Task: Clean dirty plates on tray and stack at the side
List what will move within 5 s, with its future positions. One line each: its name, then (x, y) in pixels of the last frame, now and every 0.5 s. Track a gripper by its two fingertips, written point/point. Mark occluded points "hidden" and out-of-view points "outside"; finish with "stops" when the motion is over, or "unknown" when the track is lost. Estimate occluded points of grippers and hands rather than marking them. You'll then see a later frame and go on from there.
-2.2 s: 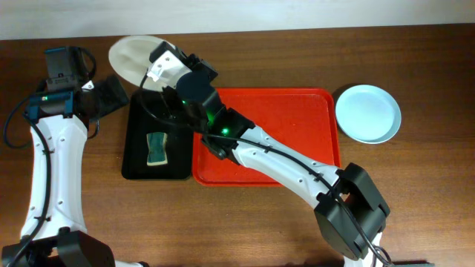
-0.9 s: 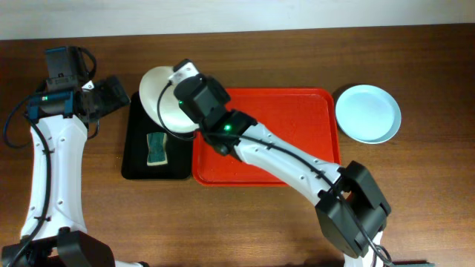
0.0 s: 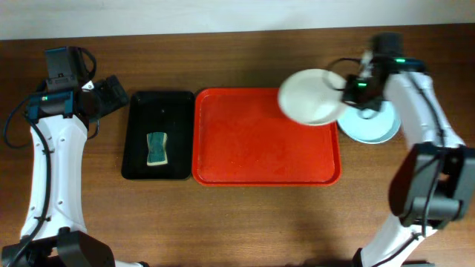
white plate: (312, 97) (385, 113) (370, 112) (366, 112) stops
robot's right gripper: (350, 102)/(350, 102) (415, 128)/(415, 129) (394, 128)/(400, 132) (372, 120)/(395, 136) (297, 122)/(328, 122) (285, 126)/(316, 123) (285, 126)/(316, 123) (303, 100)/(346, 89) (399, 177)/(463, 161) (376, 154)/(431, 146) (365, 157)/(419, 147)

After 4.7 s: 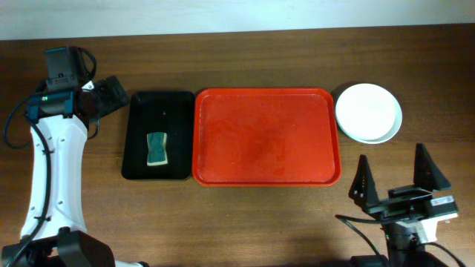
robot's left gripper: (82, 114)/(118, 95) (83, 114)/(118, 95) (83, 114)/(118, 95) (83, 114)/(118, 95) (83, 114)/(118, 95) (83, 114)/(118, 95) (54, 108)/(99, 85) (84, 181)/(124, 160) (90, 167)/(129, 153) (95, 163)/(134, 157) (114, 173)/(151, 166)
robot's right gripper: (363, 153)/(417, 143) (361, 154)/(412, 146) (336, 154)/(377, 148) (328, 162)/(366, 158) stops

